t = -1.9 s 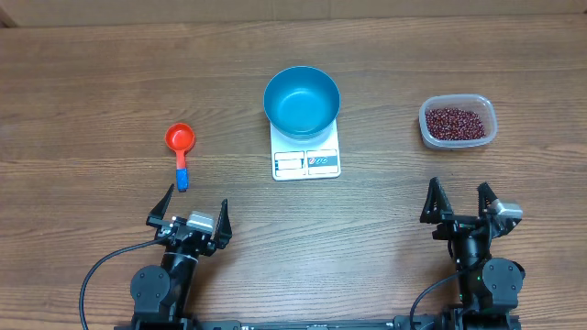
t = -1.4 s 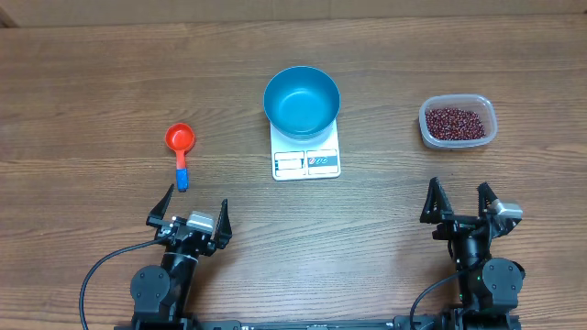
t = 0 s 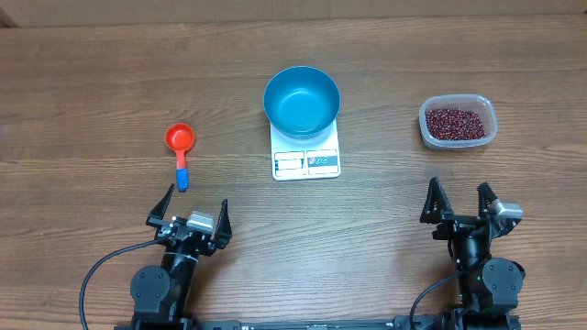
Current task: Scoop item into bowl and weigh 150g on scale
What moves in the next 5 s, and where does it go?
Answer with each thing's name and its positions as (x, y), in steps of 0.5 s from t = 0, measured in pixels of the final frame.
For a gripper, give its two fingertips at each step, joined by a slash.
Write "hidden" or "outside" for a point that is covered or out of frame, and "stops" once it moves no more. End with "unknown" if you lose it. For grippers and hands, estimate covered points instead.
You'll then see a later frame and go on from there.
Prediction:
robot's left gripper: (175, 186)/(224, 201) (175, 186)/(224, 201) (174, 185)/(223, 199) (170, 184)/(221, 196) (161, 181)/(216, 192) (175, 152)/(227, 168) (186, 117)/(229, 123) (180, 123)/(220, 122) (153, 127)/(194, 124) (148, 132)/(173, 129) (158, 133)/(176, 131)

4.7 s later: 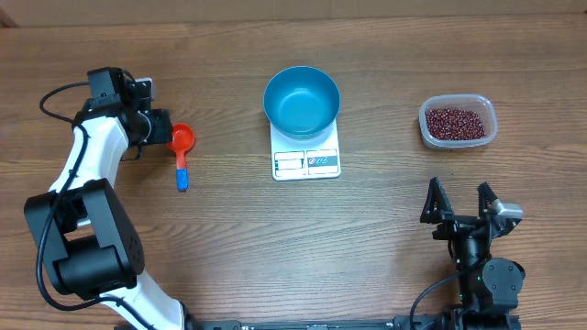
red measuring scoop with blue handle: (181, 151) (181, 151) (181, 151) (182, 150) (184, 146) (198, 140) (222, 132) (246, 124) (256, 119) (271, 119) (285, 122)
robot's left gripper: (150, 130)/(171, 128) (164, 137)/(178, 135) (169, 136)/(174, 135) (168, 135)/(174, 134) (173, 134)/(174, 134) (165, 93)/(166, 93) (216, 123)/(216, 122) (230, 120)/(231, 120) (236, 114)/(236, 114) (246, 118)/(246, 118) (250, 119)/(250, 119)
robot's right gripper: (435, 180)/(480, 185) (435, 180)/(480, 185) (435, 180)/(480, 185) (435, 180)/(480, 185) (435, 180)/(480, 185) (435, 180)/(480, 185) (435, 180)/(480, 185) (409, 190)/(438, 182) (404, 179)/(430, 168) (382, 143)/(393, 143) (318, 146)/(328, 149)

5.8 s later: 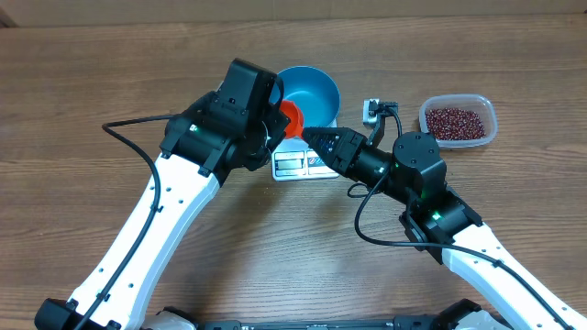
red measuring scoop with blue handle: (304, 129) (307, 130) (316, 134) (406, 113) (452, 115) (457, 121) (459, 122) stops
robot's left gripper: (276, 131)/(277, 131) (280, 133)/(280, 132) (265, 148)/(292, 115) (261, 127)/(302, 122) (324, 165)/(325, 165) (318, 168)/(318, 168) (309, 166)/(309, 166) (329, 174)/(329, 174) (313, 154)/(313, 154) stops
robot's right gripper: (306, 132)/(311, 135) (306, 135)/(307, 135) (319, 135)/(319, 135) (400, 117)/(400, 117) (447, 118)/(447, 118) (449, 121)/(449, 121) (451, 123)/(451, 123) stops

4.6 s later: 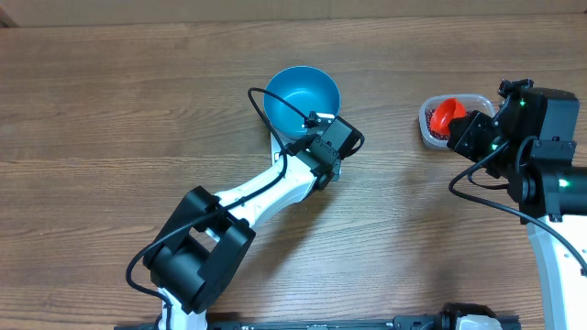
robot's left gripper: (313, 157)/(313, 157) (314, 157)/(314, 157) (314, 157)/(314, 157) (311, 157)/(312, 157) (313, 159)/(313, 159) (321, 153)/(321, 153) (317, 141)/(317, 141) (290, 158)/(290, 158) (291, 154)/(293, 155) (268, 147)/(314, 167) (249, 141)/(296, 157)

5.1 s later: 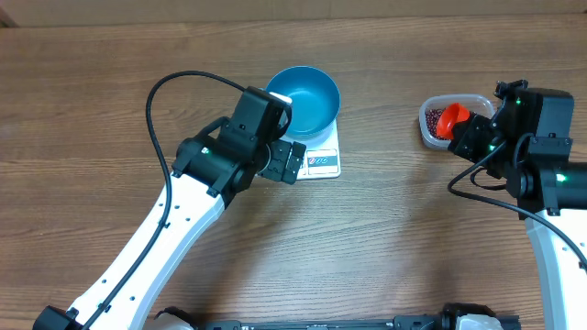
red measuring scoop with blue handle: (465, 129) (466, 127) (466, 127) (464, 132) (462, 138) (500, 100) stops
robot's left gripper: (247, 140)/(294, 155) (251, 141)/(297, 156) (251, 141)/(297, 156) (253, 137)/(299, 152) (253, 137)/(299, 152) (253, 137)/(299, 151) (240, 127)/(284, 144) (219, 172)/(259, 190) (244, 167)/(282, 186) (244, 161)/(283, 179) (244, 161)/(283, 178)
robot's right gripper: (456, 130)/(456, 130) (457, 128)/(457, 128) (457, 127)/(457, 127) (457, 128)/(457, 128) (453, 138)/(453, 138) (492, 104)/(492, 104) stops

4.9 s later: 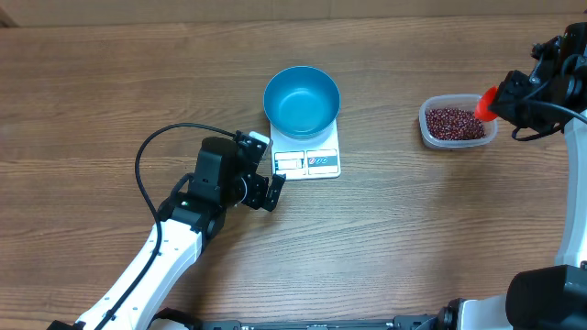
red measuring scoop with blue handle: (503, 101) (503, 99) (485, 105) (473, 115) (467, 119) (470, 118) (478, 121) (455, 111) (411, 92) (347, 72) hidden
robot's right gripper: (495, 106)/(495, 106) (495, 104)/(495, 104) (481, 110)/(481, 110) (466, 121)/(466, 121) (453, 125)/(453, 125) (463, 123)/(463, 123) (476, 122)/(476, 122) (492, 121)/(492, 121) (433, 95)/(433, 95) (349, 75)/(349, 75) (320, 90)/(320, 90)

